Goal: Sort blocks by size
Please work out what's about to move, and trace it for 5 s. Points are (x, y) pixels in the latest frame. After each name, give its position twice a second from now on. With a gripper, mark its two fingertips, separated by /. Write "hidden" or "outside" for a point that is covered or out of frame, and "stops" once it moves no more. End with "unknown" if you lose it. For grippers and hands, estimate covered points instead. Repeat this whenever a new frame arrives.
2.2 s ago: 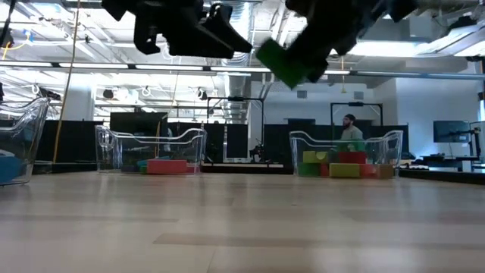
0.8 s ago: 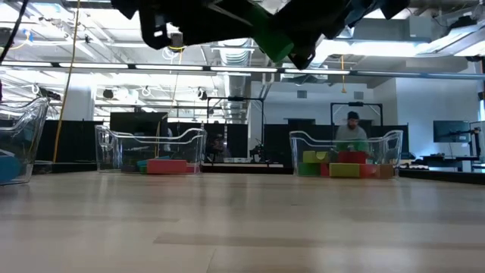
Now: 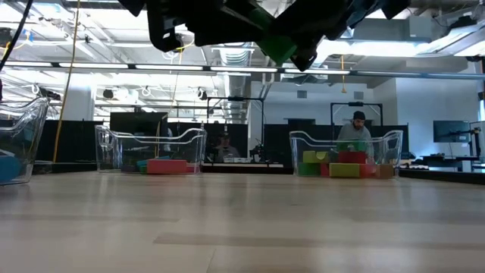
green block: (272, 36) (270, 38) (212, 43) (139, 49) (12, 51) hidden hidden hidden hidden hidden hidden
robot's left gripper: (275, 27)/(263, 34) (273, 30)/(261, 37) (239, 39)/(224, 43) (154, 51)/(136, 51) (29, 53)/(1, 41) outside outside outside (36, 62)/outside (84, 21)/(56, 4) (85, 8)/outside
robot's right gripper: (269, 31)/(263, 50) (270, 33)/(263, 52) (274, 31)/(263, 59) (288, 45)/(276, 73) (294, 40)/(280, 70) (294, 41)/(279, 70) (294, 41)/(279, 70) (294, 43)/(279, 70) (298, 8)/(282, 36) outside/(310, 7) (358, 2)/(341, 23)

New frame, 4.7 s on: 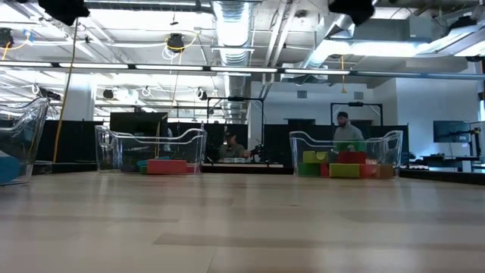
robot's left gripper: (86, 12)/outside (86, 11)/outside outside outside (114, 29)/(104, 18) (116, 57)/(107, 50) (116, 61)/(107, 56) stops
robot's right gripper: outside/(325, 8) (361, 13)/(347, 31) (366, 26)/(354, 42) (378, 46)/(365, 60) (388, 52)/(375, 65) (384, 59)/(372, 71) (384, 66)/(372, 78) (384, 65)/(373, 80) stops

